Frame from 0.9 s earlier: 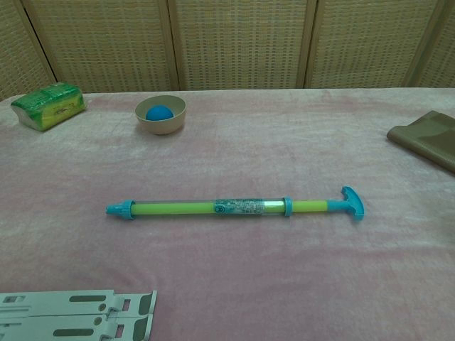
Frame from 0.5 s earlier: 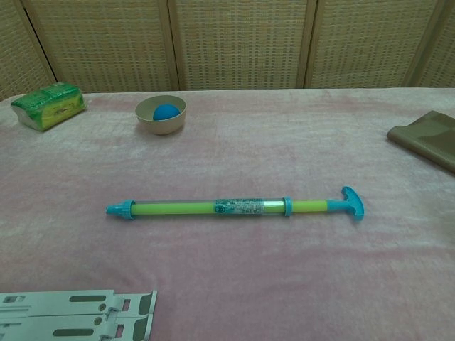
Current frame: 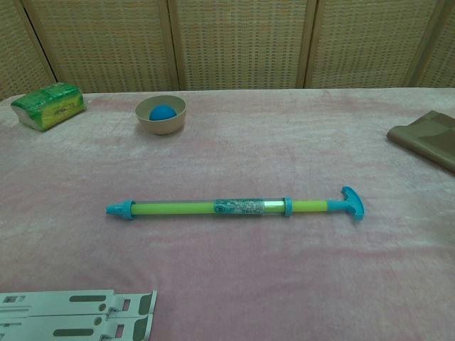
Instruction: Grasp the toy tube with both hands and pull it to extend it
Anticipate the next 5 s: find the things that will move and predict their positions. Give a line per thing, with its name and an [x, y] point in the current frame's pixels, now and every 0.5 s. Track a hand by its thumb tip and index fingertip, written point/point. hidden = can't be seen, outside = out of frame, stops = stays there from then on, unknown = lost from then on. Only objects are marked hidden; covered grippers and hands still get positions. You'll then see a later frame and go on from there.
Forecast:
green and blue toy pump tube: [235, 207] [235, 207] [235, 207] [235, 207] [236, 206] [234, 202] [214, 184] [204, 166] [201, 167] [196, 169] [192, 171]
left robot hand: outside outside outside outside outside outside outside outside [7, 165]/[15, 134] [37, 174]/[52, 145] [54, 182]/[69, 154]
right robot hand: outside [430, 209]/[401, 142] [350, 204]/[340, 177] [335, 210]/[326, 186] [329, 216]/[323, 197] [331, 214]/[330, 199] [321, 192]/[319, 176] [318, 171]/[315, 154] [312, 171]/[310, 154] [305, 174]/[303, 158] [302, 177]/[300, 160]

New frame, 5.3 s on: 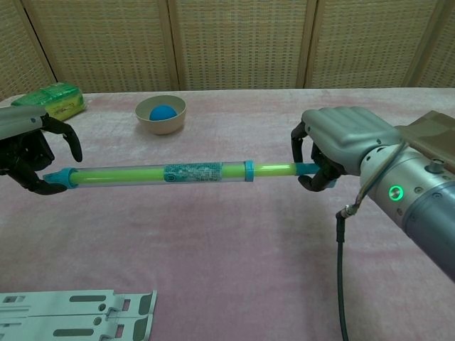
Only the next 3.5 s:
green and blue toy pump tube: [191, 173] [188, 173] [182, 172] [168, 168] [165, 164] [183, 175] [205, 196] [205, 201]
left robot hand: [64, 188]/[79, 159] [68, 189]/[79, 165] [50, 189]/[60, 168] [23, 190]/[33, 169] outside outside [0, 181]/[3, 128] outside
right robot hand: [301, 178]/[299, 162] [302, 180]/[300, 163] [310, 179]/[307, 162] [332, 171]/[329, 154] [358, 162]/[356, 145] [373, 169]/[365, 141] [390, 190]/[368, 133] [405, 198]/[379, 121]

